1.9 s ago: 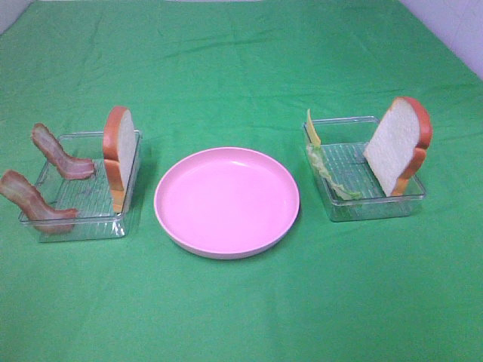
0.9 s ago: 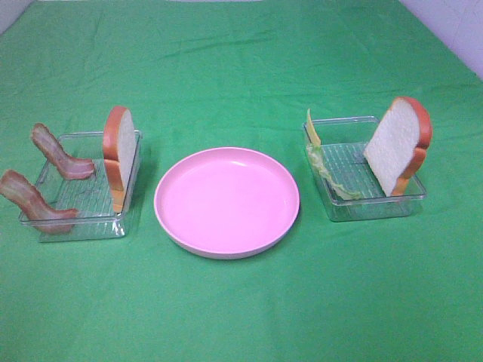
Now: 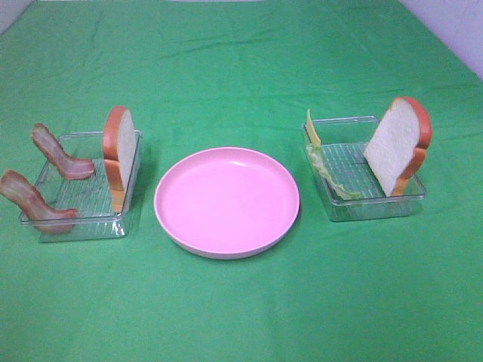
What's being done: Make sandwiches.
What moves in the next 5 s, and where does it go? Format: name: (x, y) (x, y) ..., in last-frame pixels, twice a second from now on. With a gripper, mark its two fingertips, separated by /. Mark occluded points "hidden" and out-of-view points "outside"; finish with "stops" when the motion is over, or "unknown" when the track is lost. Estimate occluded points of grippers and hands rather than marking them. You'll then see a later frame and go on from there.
white bread slice: (119, 157) (119, 157) (119, 157) (119, 157) (119, 157) (119, 157) (118, 146) (131, 134) (202, 127) (246, 143) (247, 173)
left gripper: outside outside outside outside outside (86, 149)/(138, 156) (91, 136)/(129, 144) (109, 122)/(134, 130) (172, 121)/(198, 124) (211, 141)/(238, 141) (215, 174)/(242, 171)

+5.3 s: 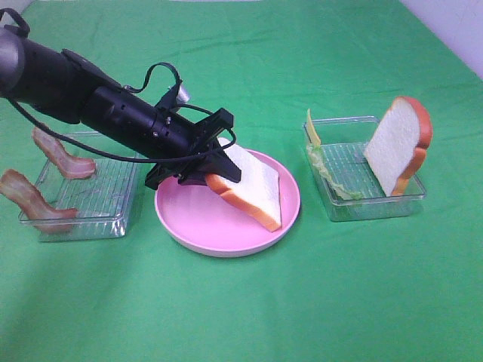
white bread slice: (244, 184) (239, 195) (231, 192) (220, 202) stops
left gripper: (213, 186)/(239, 182) (210, 209)/(251, 186) (189, 195)/(239, 180) (123, 132)/(178, 136) (14, 20)/(92, 31) outside outside outside outside outside outside

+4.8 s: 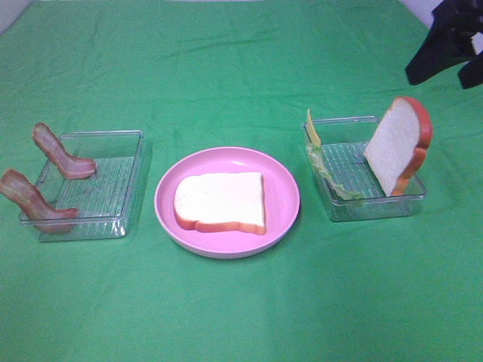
green lettuce leaf: (329, 176) (329, 176) (329, 176) (333, 176) (337, 171) (359, 110) (303, 117) (231, 145) (200, 172) (210, 185) (223, 193)
right gripper: (411, 84)/(464, 87) (321, 129)/(366, 127) (308, 173)/(349, 171) (319, 174)/(344, 171) (328, 170)/(338, 166) (355, 102)/(363, 97) (299, 108)/(308, 104) (227, 134)/(237, 132) (196, 162)/(206, 160) (204, 169)/(228, 168) (211, 163)/(257, 164)

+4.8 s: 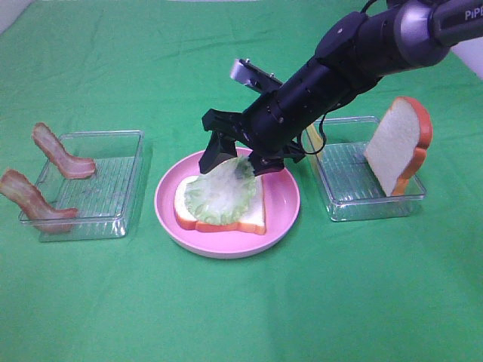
left gripper: outside outside outside outside outside outside outside outside (0, 181)/(6, 186) (0, 182)/(18, 186) (0, 183)/(34, 186)
right gripper: (203, 172)/(254, 174) (222, 151)/(263, 149) (282, 112)/(329, 106) (368, 107)/(426, 93) outside outside outside outside outside outside outside

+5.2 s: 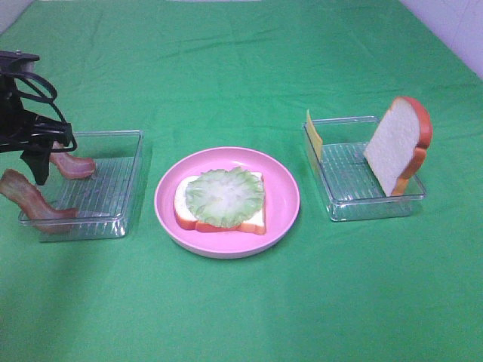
bacon strip: (35, 205) (36, 205) (44, 200) (81, 160) (133, 132) (225, 140) (240, 163) (224, 183) (220, 188) stops
left gripper: (0, 182)/(41, 185) (3, 194)/(41, 198) (24, 185)/(37, 188) (64, 145)/(75, 148) (118, 120)/(128, 121) (212, 133)/(220, 131) (224, 157)/(234, 154) (185, 163)/(208, 160) (126, 119)/(182, 119) (40, 95)/(111, 100) (4, 121)/(69, 125)

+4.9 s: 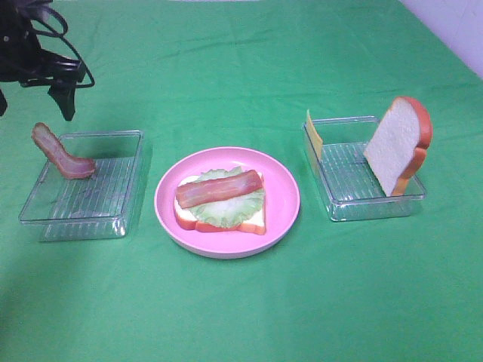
bacon strip: (61, 156) (62, 156) (65, 153) (80, 121) (169, 80) (255, 130) (239, 170) (223, 186) stops
left gripper: (1, 115)/(69, 120) (24, 137)/(64, 141) (47, 134)/(56, 135) (62, 102)/(69, 103) (154, 55)/(162, 54) (246, 104)/(253, 103) (209, 152)/(217, 153) (183, 163)/(207, 164) (138, 110)/(186, 123) (65, 64)/(123, 81) outside

